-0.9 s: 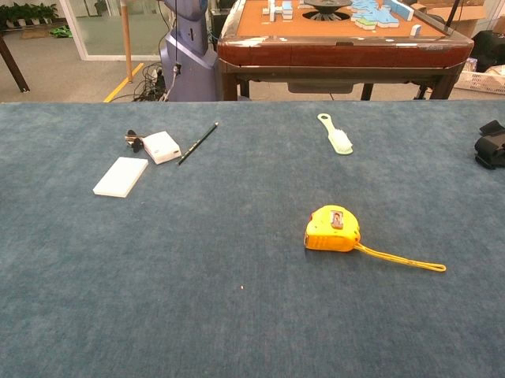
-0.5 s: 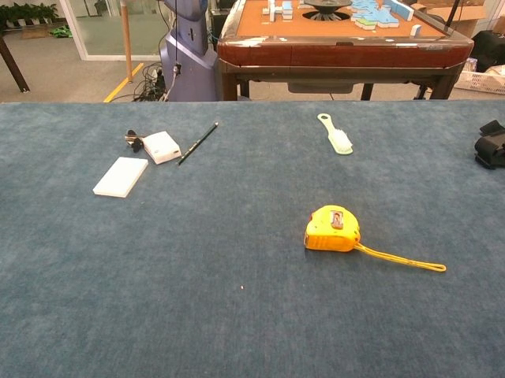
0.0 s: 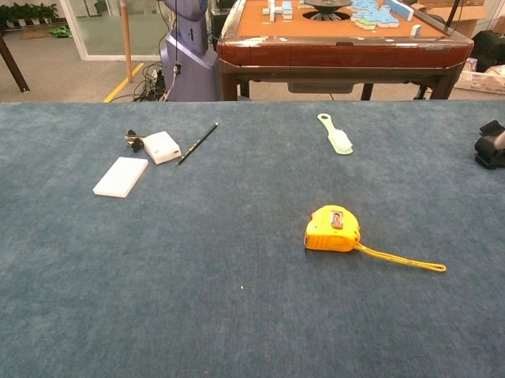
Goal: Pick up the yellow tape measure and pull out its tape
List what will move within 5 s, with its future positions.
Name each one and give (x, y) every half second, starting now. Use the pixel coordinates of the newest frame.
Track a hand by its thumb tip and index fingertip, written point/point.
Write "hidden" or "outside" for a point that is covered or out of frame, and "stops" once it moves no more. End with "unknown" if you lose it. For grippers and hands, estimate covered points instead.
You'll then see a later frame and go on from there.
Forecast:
yellow tape measure: (332, 229) (332, 229) (332, 229) (332, 229) (332, 229) (328, 226) (315, 197) (290, 161) (245, 165) (213, 167) (204, 166)
left robot hand: outside outside outside outside outside outside outside (67, 172)/(86, 105) (107, 176)/(119, 110) (140, 177)/(144, 114) (159, 174)/(156, 117)
right robot hand: (503, 211)/(496, 145) (426, 229)/(378, 161) (378, 242)/(336, 181) (352, 246)/(314, 191) (344, 249)/(312, 204) (336, 247)/(310, 210) (321, 219)/(299, 180) (294, 183)/(275, 140) (249, 187)/(236, 144) (216, 189)/(208, 146) (205, 187)/(200, 145)

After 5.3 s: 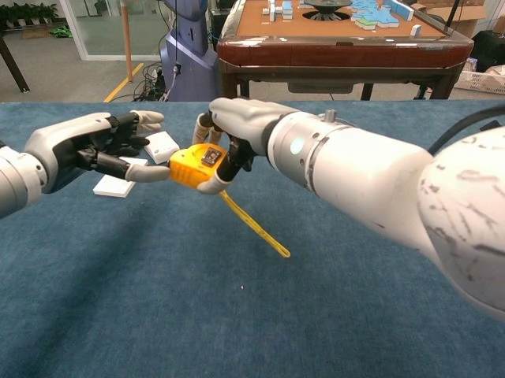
yellow tape measure: (199, 167) (192, 169) (193, 172) (198, 175) (201, 177) (203, 179) (208, 181) (214, 182) (228, 180) (261, 179) (311, 182)
left robot hand: (168, 172)/(162, 118) (176, 177)/(167, 124) (175, 178)/(166, 126) (166, 176)/(157, 124) (156, 171)/(146, 120) (148, 166)/(144, 131) (142, 162)/(144, 150) (139, 161)/(137, 153) (125, 153)/(123, 145) (104, 140)/(101, 133) (80, 130)/(78, 122)
right robot hand: (199, 187)/(196, 146) (192, 190)/(190, 148) (193, 193)/(191, 150) (199, 196)/(196, 154) (202, 198)/(198, 157) (204, 200)/(200, 158) (209, 201)/(206, 160) (215, 202)/(212, 161) (230, 199)/(225, 160) (264, 197)/(254, 158) (315, 200)/(299, 161)

